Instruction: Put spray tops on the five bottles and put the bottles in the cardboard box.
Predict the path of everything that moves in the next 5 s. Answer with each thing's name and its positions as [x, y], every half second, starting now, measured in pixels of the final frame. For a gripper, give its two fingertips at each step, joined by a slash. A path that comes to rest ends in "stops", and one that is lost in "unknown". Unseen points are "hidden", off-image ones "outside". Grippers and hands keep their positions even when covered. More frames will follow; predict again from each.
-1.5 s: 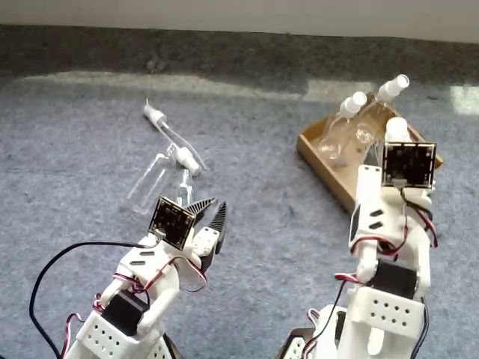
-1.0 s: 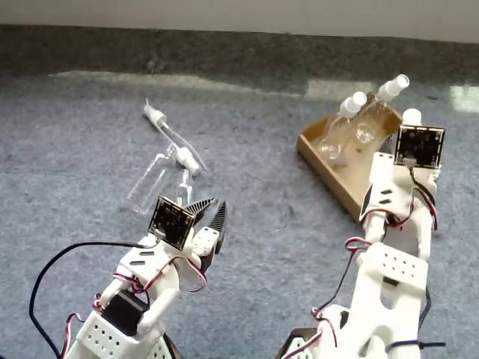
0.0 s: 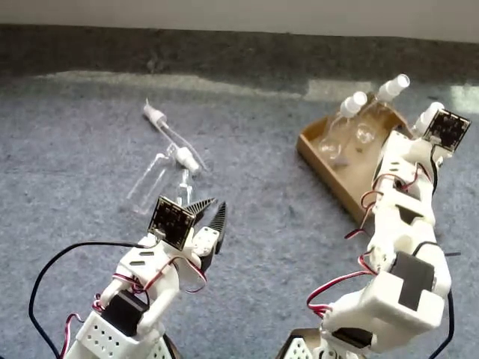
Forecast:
clear bottle with white spray top: [413, 141] [412, 137] [411, 133] [410, 131] [409, 136] [409, 136] hidden hidden [409, 136] stops
left gripper: [216, 199]/[225, 201] [216, 199]/[225, 201] [216, 198]/[225, 201] [216, 198]/[225, 201] [216, 198]/[225, 201] [216, 198]/[225, 201] [216, 198]/[225, 201] [216, 198]/[225, 201] [191, 187]/[201, 189] [132, 175]/[143, 175] [78, 166]/[90, 163]
right gripper: [401, 125]/[427, 138] [400, 122]/[426, 134] [399, 118]/[425, 131] [397, 117]/[425, 130] [393, 123]/[428, 138] [409, 104]/[447, 123] [422, 88]/[460, 108] [399, 83]/[446, 94] [327, 116]/[376, 112] [281, 154]/[326, 142] [242, 186]/[283, 168]

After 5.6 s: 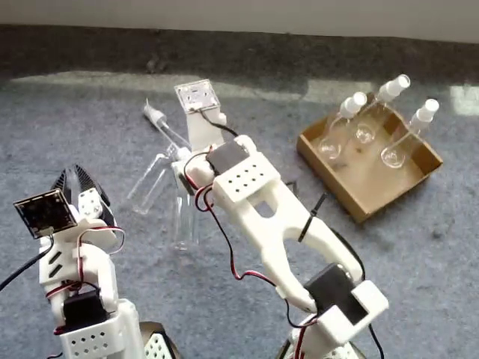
clear plastic bottle: [186, 212] [186, 212] [192, 227] [224, 229] [276, 222] [283, 212] [291, 235] hidden hidden hidden hidden
left gripper: [65, 168]/[76, 165] [64, 168]/[75, 165] [66, 168]/[77, 165] [67, 168]/[78, 164] [72, 166]/[84, 163] [75, 165]/[86, 162] stops
right gripper: [186, 188]/[222, 166] [173, 192]/[207, 174] [180, 212]/[213, 197] [209, 219]/[233, 208] [259, 217]/[284, 206] [267, 202]/[291, 189] [276, 231]/[299, 213] [284, 242]/[298, 218] [287, 246]/[297, 220] [284, 240]/[298, 216] [282, 231]/[300, 210]

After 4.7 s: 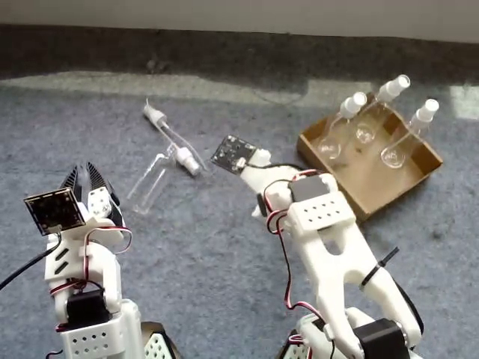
clear plastic bottle: hidden hidden hidden hidden hidden hidden [302, 204] [294, 203] [283, 200] [281, 206] [281, 206]
left gripper: [76, 165]/[88, 162] [79, 167]/[91, 164] [90, 165]/[101, 162] [90, 165]/[101, 162] [90, 165]/[101, 162] [90, 165]/[101, 162] [90, 165]/[101, 162] [111, 166]/[123, 165] [138, 168]/[150, 168] [141, 165]/[151, 168] [132, 144]/[144, 150]
right gripper: [282, 236]/[299, 214] [281, 227]/[300, 207] [285, 237]/[304, 218] [284, 234]/[303, 215] [284, 234]/[303, 215] [284, 231]/[305, 213] [284, 214]/[309, 198] [273, 201]/[303, 189] [260, 190]/[294, 182] [258, 195]/[293, 188] [259, 194]/[293, 187]

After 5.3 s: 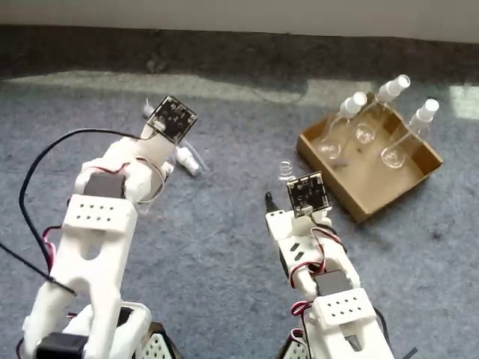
clear plastic bottle: [152, 181] [152, 181] [152, 181] [147, 179] stops
left gripper: [138, 142]/[151, 150] [147, 152]/[159, 162] [174, 172]/[186, 184] [169, 167]/[183, 179] [166, 160]/[183, 171] [166, 160]/[186, 168] [170, 166]/[190, 168] [171, 150]/[191, 149] [174, 153]/[195, 152] [174, 155]/[197, 153] [173, 160]/[203, 159]

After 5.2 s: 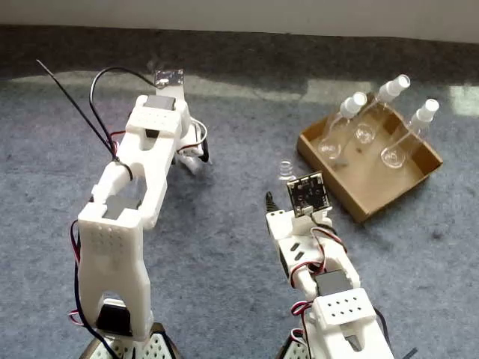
white spray top with tube: [173, 140] [174, 140] [176, 139] [176, 138] [177, 136] [178, 134] [179, 132] [192, 188] [197, 233] [208, 239] [205, 250]
left gripper: [173, 162]/[206, 161] [172, 167]/[199, 167] [172, 167]/[191, 167] [168, 171]/[185, 172] [162, 170]/[179, 174] [156, 168]/[172, 176] [150, 166]/[165, 177] [142, 204]/[148, 219] [153, 233]/[153, 248] [166, 239]/[166, 254] [166, 244]/[166, 258]

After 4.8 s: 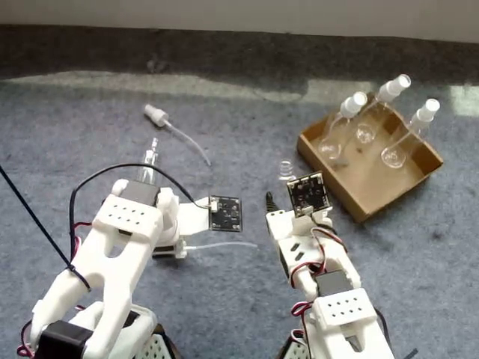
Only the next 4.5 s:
left gripper: [166, 243]/[166, 257] [166, 245]/[166, 258] [155, 223]/[169, 238] [153, 242]/[171, 253] [153, 251]/[174, 257] [151, 250]/[186, 244] [142, 248]/[220, 227] [146, 249]/[211, 235] [153, 260]/[206, 249] [158, 257]/[209, 244]

